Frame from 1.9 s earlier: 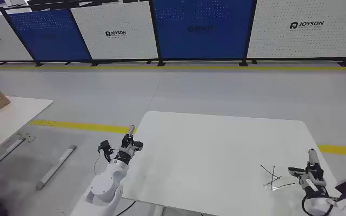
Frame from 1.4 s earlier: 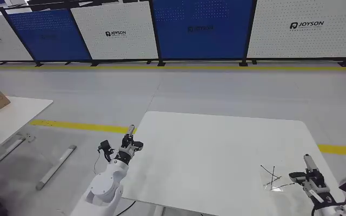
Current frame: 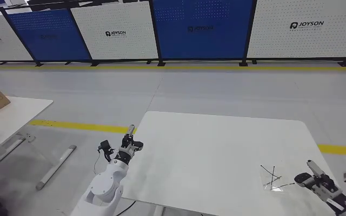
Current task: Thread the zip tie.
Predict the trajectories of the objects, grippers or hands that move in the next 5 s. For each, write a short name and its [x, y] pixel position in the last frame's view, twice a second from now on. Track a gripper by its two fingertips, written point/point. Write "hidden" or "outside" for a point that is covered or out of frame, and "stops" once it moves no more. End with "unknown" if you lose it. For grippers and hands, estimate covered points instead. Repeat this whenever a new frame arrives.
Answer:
robot's right gripper: [310, 161]/[297, 175] [315, 164]/[301, 177] [311, 164]/[304, 181] [307, 170]/[303, 186] [305, 168]/[303, 185] [299, 168]/[299, 186] [296, 169]/[298, 186] [292, 175]/[294, 183] [291, 177]/[293, 184] [292, 179]/[292, 179] [299, 178]/[299, 178]

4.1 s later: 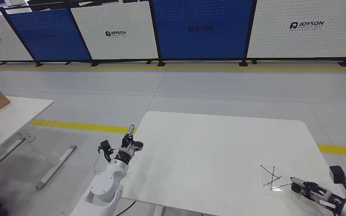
black zip tie: [283, 186] [285, 184] [288, 183] [284, 171] [278, 166] [270, 160] [260, 152] [259, 151] [247, 152] [231, 153] [216, 154]
robot's left gripper: [139, 142]/[132, 124] [139, 142]/[132, 124] [139, 142]/[132, 124] [139, 142]/[132, 124] [139, 142]/[132, 124] [139, 142]/[132, 124] [161, 151]/[161, 134] [169, 158]/[173, 141] [183, 174]/[183, 156] [184, 166]/[184, 148] [188, 160]/[188, 144]
robot's right gripper: [291, 177]/[293, 184] [294, 178]/[294, 178] [299, 178]/[299, 178] [298, 167]/[298, 167] [293, 166]/[293, 166] [273, 151]/[273, 151] [273, 151]/[273, 151] [273, 151]/[273, 151] [246, 151]/[245, 152] [242, 152]/[242, 152] [231, 152]/[231, 152]

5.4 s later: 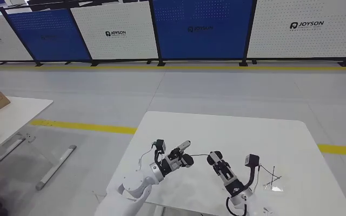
black zip tie: [200, 155] [197, 153] [195, 151] [195, 151] [194, 150] [194, 150] [194, 150] [193, 150] [190, 150] [191, 146] [191, 142]
robot's left gripper: [191, 158]/[189, 141] [191, 155]/[187, 138] [192, 155]/[187, 138] [194, 154]/[191, 139] [197, 151]/[196, 144] [197, 148]/[197, 148] stops
robot's right gripper: [210, 152]/[210, 152] [210, 148]/[210, 148] [205, 149]/[205, 149] [205, 149]/[205, 149] [205, 149]/[205, 149] [205, 149]/[205, 149] [205, 149]/[205, 149] [207, 147]/[206, 149] [247, 149]/[236, 157] [247, 150]/[237, 159] [250, 155]/[244, 165]

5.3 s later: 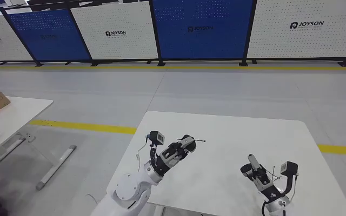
black zip tie: [191, 140] [189, 138] [192, 146] [192, 142] [187, 137] [196, 147] [194, 145] [199, 150] [203, 154] stops
robot's left gripper: [193, 137]/[193, 137] [191, 135]/[191, 135] [194, 144]/[194, 144] [194, 140]/[194, 139] [189, 134]/[189, 133] [199, 144]/[199, 144] [196, 143]/[196, 143] [201, 143]/[201, 143] [205, 151]/[205, 151] stops
robot's right gripper: [250, 155]/[244, 165] [250, 155]/[244, 165] [250, 155]/[244, 165] [250, 155]/[244, 165] [250, 155]/[244, 165] [250, 155]/[244, 165] [250, 155]/[244, 165] [250, 155]/[244, 165] [250, 155]/[244, 165] [263, 153]/[269, 164] [265, 152]/[274, 166]

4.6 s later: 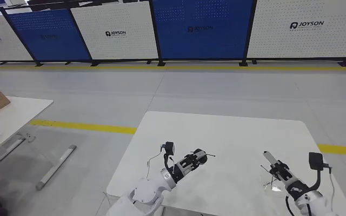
robot's right gripper: [264, 152]/[273, 167] [263, 153]/[274, 166] [261, 159]/[283, 169] [261, 160]/[283, 169] [256, 163]/[283, 170] [259, 164]/[287, 174] [258, 166]/[287, 176] [264, 171]/[279, 177] [264, 173]/[277, 178] [266, 174]/[278, 178] [267, 174]/[272, 176]

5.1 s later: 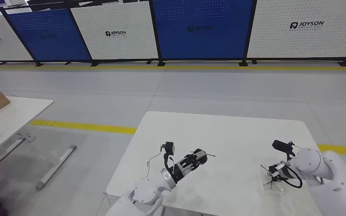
black zip tie: [203, 154] [203, 154] [203, 154] [203, 154] [203, 154] [203, 154] [203, 154] [205, 154] [210, 155] [207, 153] [207, 153]
black zip tie: [272, 178] [272, 177] [278, 176] [284, 168] [287, 158] [281, 158] [274, 155] [268, 152] [265, 151] [263, 151] [243, 152]
robot's left gripper: [205, 151]/[205, 151] [205, 151]/[205, 151] [205, 151]/[205, 151] [205, 151]/[205, 151] [205, 151]/[205, 151] [205, 151]/[205, 151] [205, 151]/[205, 151] [209, 152]/[209, 152] [214, 154]/[214, 154] [210, 151]/[210, 151] [210, 151]/[210, 151]
robot's right gripper: [266, 174]/[272, 176] [269, 175]/[270, 175] [277, 172]/[277, 172] [280, 172]/[280, 172] [287, 154]/[287, 154] [268, 152]/[268, 152] [265, 151]/[265, 151] [266, 146]/[266, 146] [263, 146]/[264, 146] [261, 146]/[261, 146] [241, 146]/[241, 146]

